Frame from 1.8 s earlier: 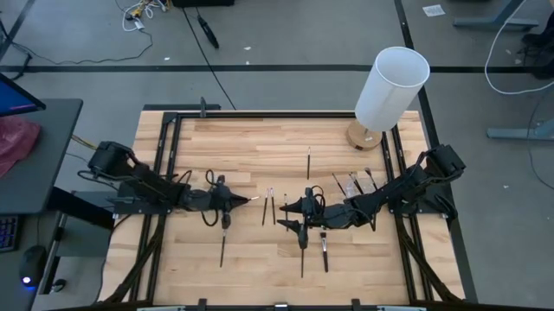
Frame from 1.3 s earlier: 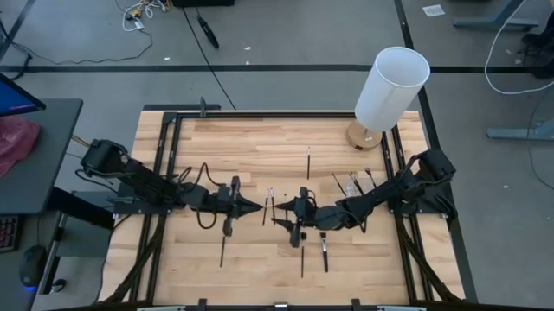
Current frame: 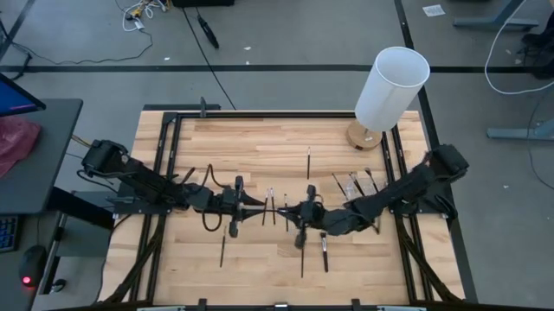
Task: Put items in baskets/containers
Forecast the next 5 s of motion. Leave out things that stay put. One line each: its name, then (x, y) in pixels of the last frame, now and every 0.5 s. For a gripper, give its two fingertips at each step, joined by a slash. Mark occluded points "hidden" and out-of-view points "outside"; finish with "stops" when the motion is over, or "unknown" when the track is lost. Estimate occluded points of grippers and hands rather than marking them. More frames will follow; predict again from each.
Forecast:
thin pale-tipped brush: (267, 210) (318, 203) (348, 191) (349, 183) (342, 182) (340, 184) (340, 185) stops
robot's right gripper: (278, 211)/(278, 211) (320, 208)/(320, 208) (354, 189)/(354, 189) (346, 176)/(346, 176) (341, 182)/(341, 182) (340, 189)/(341, 188) (338, 189)/(342, 185) (332, 191)/(338, 184) (319, 212)/(323, 207) (316, 256)/(317, 253) (307, 245)/(313, 236)

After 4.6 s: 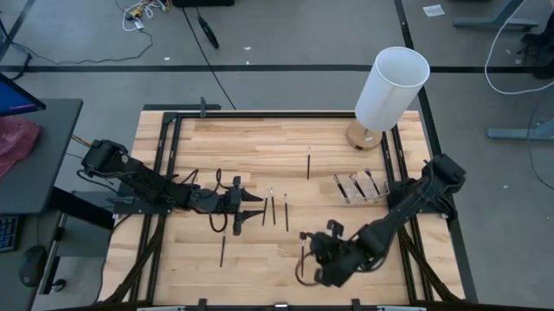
slim brush with wide dark head: (303, 255) (303, 254) (303, 254) (303, 253) (307, 241) (311, 229) hidden hidden hidden hidden (307, 227)
robot's right gripper: (310, 253)/(311, 250) (304, 247)/(311, 236) (302, 251)/(309, 240) (299, 247)/(304, 240) (302, 236)/(306, 229) (302, 226)/(306, 218) (308, 215)/(313, 209) (308, 214)/(318, 207) (316, 210)/(324, 206) (308, 213)/(314, 208) (294, 222)/(299, 215)

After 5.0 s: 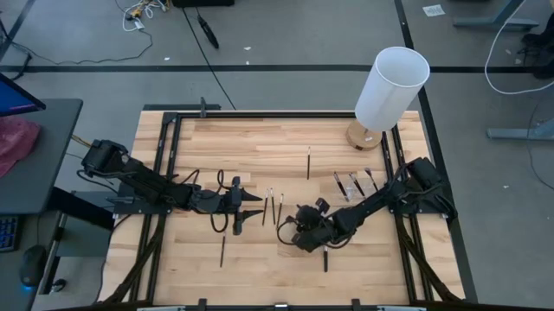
slim brush with wide dark head: (307, 227) (309, 230) (310, 229) (312, 226) (315, 222) (306, 225) (298, 228) (289, 231) (290, 232) (290, 232) (280, 210)
robot's left gripper: (263, 200)/(263, 211) (263, 200)/(263, 211) (263, 200)/(263, 210) (263, 200)/(263, 210) (263, 200)/(263, 211) (263, 208)/(262, 219) (269, 219)/(266, 232) (278, 227)/(275, 236) (276, 232)/(276, 234) (277, 231)/(277, 232) (281, 210)/(281, 210)
robot's right gripper: (294, 222)/(299, 215) (297, 229)/(302, 219) (300, 225)/(303, 219) (301, 222)/(302, 221) (302, 216)/(302, 215) (285, 227)/(285, 226) (278, 230)/(278, 229) (278, 232)/(278, 232) (278, 233)/(278, 232) (280, 232)/(280, 226) (292, 219)/(294, 208)

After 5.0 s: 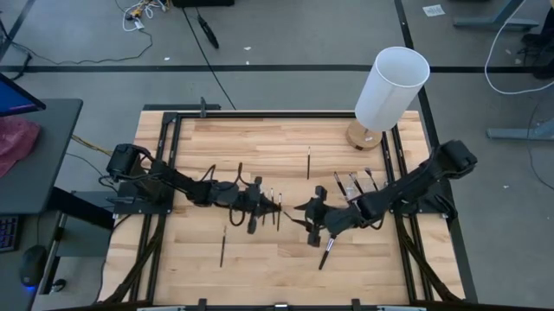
slim brush with wide dark head: (280, 210) (284, 212) (298, 209) (327, 202) (360, 178) (371, 172) (369, 173) (367, 174) (362, 169) stops
robot's left gripper: (281, 210)/(281, 210) (284, 210)/(284, 211) (284, 209)/(284, 212) (282, 210)/(280, 222) stops
robot's right gripper: (292, 219)/(294, 208) (284, 216)/(285, 210) (284, 211)/(284, 211) (316, 200)/(316, 200) (357, 174)/(357, 174) (371, 169)/(371, 169) (368, 173)/(369, 172) (366, 175)/(368, 173) (364, 179)/(370, 175) (355, 186)/(363, 179) (338, 167)/(349, 162)

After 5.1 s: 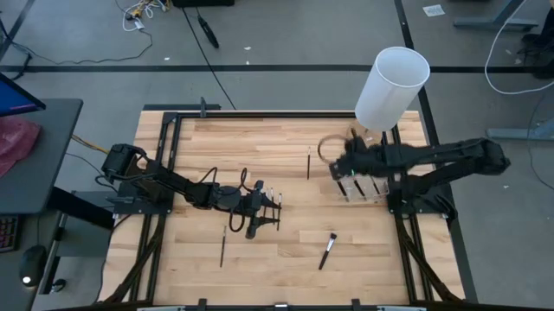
slim brush with wide dark head: (360, 167) (359, 167) (359, 167) (360, 168) (361, 169) (361, 170) (355, 166) (342, 164) (334, 163) (329, 163) (328, 166)
robot's right gripper: (337, 160)/(348, 155) (349, 154)/(352, 153) (361, 161)/(362, 161) (361, 162)/(361, 162) (362, 164)/(362, 164) (366, 167)/(371, 165) (356, 164)/(368, 161) (340, 164)/(348, 162) (333, 161)/(344, 158) (325, 158)/(333, 155) (320, 162)/(326, 157)

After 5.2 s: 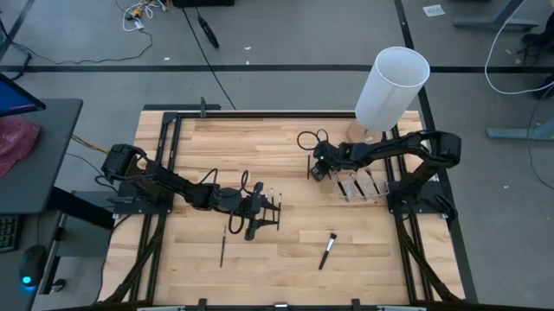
slim brush with wide dark head: (329, 168) (328, 168) (326, 168) hidden hidden (320, 171) (321, 171) (322, 172) (314, 179) (293, 197) (272, 214)
fine black-handled brush: (309, 163) (309, 163) (309, 163) (309, 163) (309, 163) (309, 163) (305, 165) (301, 167) stops
robot's left gripper: (280, 211)/(279, 223) (280, 211)/(279, 223) (280, 211)/(279, 223) (280, 209)/(278, 221) (279, 202)/(279, 215) (278, 203)/(278, 215) (278, 203)/(278, 215) (278, 203)/(278, 215) (271, 202)/(270, 214) (264, 205)/(264, 217) (262, 213)/(260, 225)
robot's right gripper: (319, 164)/(325, 158) (317, 159)/(321, 157) (320, 159)/(320, 159) (315, 165)/(315, 165) (306, 167)/(307, 167) (313, 161)/(319, 158) (314, 163)/(318, 160) (316, 163)/(316, 163) (299, 163)/(299, 163) (282, 199)/(282, 199) (284, 208)/(284, 208)

